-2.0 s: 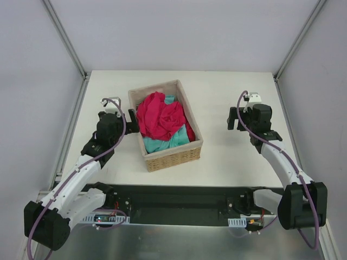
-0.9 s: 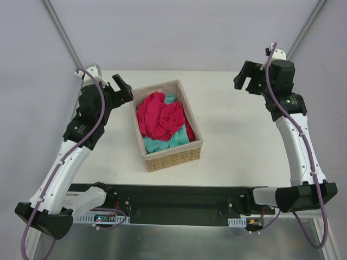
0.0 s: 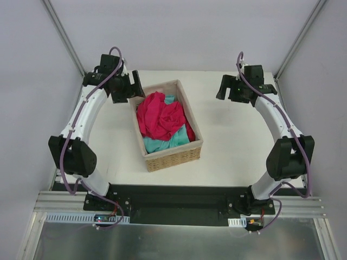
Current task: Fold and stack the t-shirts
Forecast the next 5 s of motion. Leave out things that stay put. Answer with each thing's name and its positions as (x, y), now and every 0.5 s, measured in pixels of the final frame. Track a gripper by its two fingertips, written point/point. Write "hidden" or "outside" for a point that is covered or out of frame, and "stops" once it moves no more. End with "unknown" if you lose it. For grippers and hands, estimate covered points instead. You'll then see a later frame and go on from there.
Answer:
wicker basket with cloth liner: (166, 126) (166, 126) (166, 126) (163, 122) (144, 114) (129, 108) (126, 107) (126, 107) (126, 107) (126, 107) (119, 104)
crimson t-shirt: (160, 116) (160, 116) (160, 116) (160, 113) (142, 105) (129, 99) (126, 96) (126, 96) (126, 96) (126, 96) (120, 94)
teal t-shirt: (165, 128) (165, 128) (165, 128) (162, 124) (142, 115) (130, 108) (127, 106) (127, 106) (127, 106) (127, 106) (121, 103)
robot's left gripper: (128, 100)/(144, 96) (127, 115)/(141, 111) (127, 120)/(136, 118) (134, 124)/(135, 124) (111, 109)/(113, 109) (99, 99)/(100, 99) (77, 88)/(99, 88) (106, 88)/(128, 86) (127, 107)/(146, 107) (137, 118)/(155, 119) (147, 121)/(148, 122)
robot's right gripper: (217, 97)/(233, 99) (213, 88)/(229, 89) (210, 86)/(226, 87) (208, 87)/(224, 88) (208, 89)/(224, 90) (210, 91)/(226, 91) (208, 92)/(225, 91) (202, 91)/(218, 90) stops

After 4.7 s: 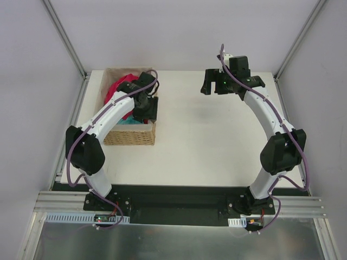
wicker basket with cloth liner: (126, 107) (113, 102) (101, 97) (88, 92) (85, 86) stops
crimson t-shirt: (126, 96) (113, 92) (100, 87) (87, 82) (84, 77) stops
teal t-shirt: (127, 106) (115, 100) (102, 94) (90, 88) (87, 82) stops
robot's left gripper: (143, 121)/(153, 122) (143, 120)/(144, 120) (115, 107)/(116, 107) (107, 102)/(108, 101) (104, 94)/(105, 94) (106, 93)/(106, 93) (99, 95)/(100, 95) (83, 96)/(99, 94) (78, 82)/(98, 77) (73, 68)/(86, 63) (84, 78)/(94, 75)
robot's right gripper: (202, 91)/(217, 90) (200, 91)/(216, 90) (201, 94)/(217, 93) (201, 94)/(217, 93) (200, 92)/(217, 91) (196, 86)/(213, 83) (193, 89)/(209, 86) (193, 91)/(209, 87) (193, 90)/(210, 86) (200, 83)/(217, 80) (202, 92)/(218, 90)

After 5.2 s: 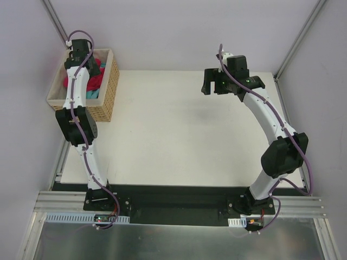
crimson t-shirt: (83, 77) (84, 77) (84, 77) (92, 70) (101, 60) (120, 72) (132, 80) (134, 100) (135, 112) (137, 115) (138, 115)
robot's left gripper: (84, 78)/(94, 75) (91, 83)/(98, 80) (97, 78)/(98, 78) (93, 30)/(94, 30) (111, 9)/(111, 9) (134, 14)/(135, 14) (131, 2)/(131, 3) (140, 43)/(140, 43) (172, 82)/(173, 82) (164, 67)/(180, 71) (123, 43)/(143, 46)
robot's right gripper: (202, 90)/(219, 89) (203, 91)/(219, 90) (202, 91)/(218, 90) (199, 90)/(215, 90) (195, 89)/(210, 89) (192, 87)/(207, 87) (187, 86)/(201, 85) (187, 85)/(201, 85) (186, 86)/(202, 85) (187, 89)/(202, 87) (177, 108)/(191, 107)

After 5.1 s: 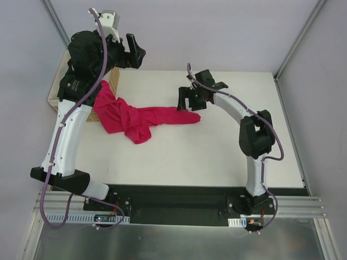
crimson t-shirt: (138, 115) (138, 115) (138, 115) (141, 115) (168, 116) (196, 116) (221, 116) stops
robot's left gripper: (124, 47)/(144, 50) (126, 56)/(145, 59) (127, 56)/(146, 60) (129, 55)/(147, 59) (129, 52)/(147, 57) (139, 53)/(154, 56) (140, 51)/(158, 54) (152, 76)/(163, 77) (180, 114)/(188, 117) (181, 122)/(189, 125) (187, 106)/(196, 109)
robot's right gripper: (178, 110)/(192, 110) (182, 113)/(195, 111) (183, 122)/(196, 120) (186, 118)/(193, 116) (195, 117)/(195, 117) (258, 93)/(258, 93) (218, 102)/(235, 102) (205, 107)/(218, 109) (217, 92)/(235, 93) (227, 102)/(246, 104) (231, 108)/(246, 112)

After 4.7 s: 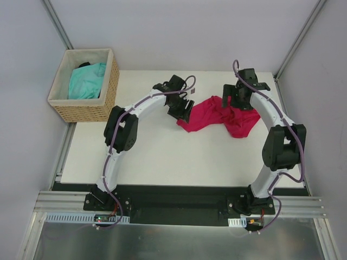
robot's left gripper: (180, 119)/(188, 122) (190, 112)/(199, 115) (186, 127)/(195, 130) (180, 127)/(181, 128) (157, 119)/(157, 119) (143, 102)/(148, 102) (139, 81)/(146, 80) (142, 82)/(149, 82) (145, 82)/(151, 81) (146, 80)/(153, 80) (149, 78)/(155, 78)
robot's right gripper: (223, 107)/(241, 109) (231, 108)/(246, 112) (228, 104)/(243, 109) (229, 100)/(244, 105) (227, 99)/(242, 103) (217, 98)/(232, 102) (227, 114)/(237, 117) (228, 119)/(237, 120) (231, 118)/(238, 119) (231, 118)/(236, 118) (235, 116)/(235, 116)

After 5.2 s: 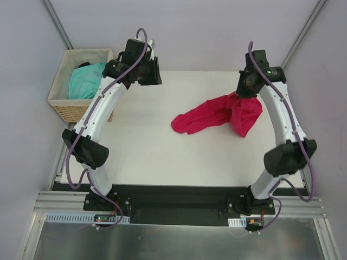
crimson t-shirt: (220, 114) (212, 120) (203, 127) (193, 115) (207, 87) (207, 82) (203, 94) (199, 103) (196, 109) (202, 113) (208, 120)
robot's left gripper: (155, 82)/(161, 82) (162, 83)/(169, 83) (165, 84)/(171, 84) (169, 82)/(175, 82) (170, 76)/(180, 76) (172, 78)/(182, 79) (174, 84)/(184, 86) (174, 74)/(184, 79) (176, 78)/(185, 82) stops
robot's right gripper: (239, 98)/(239, 98) (216, 117)/(216, 117) (195, 106)/(195, 106) (200, 74)/(200, 74) (221, 33)/(221, 33) (217, 25)/(217, 25) (211, 40)/(211, 40) (206, 41)/(206, 41) (170, 54)/(170, 54) (233, 71)/(233, 71) (248, 84)/(260, 85)

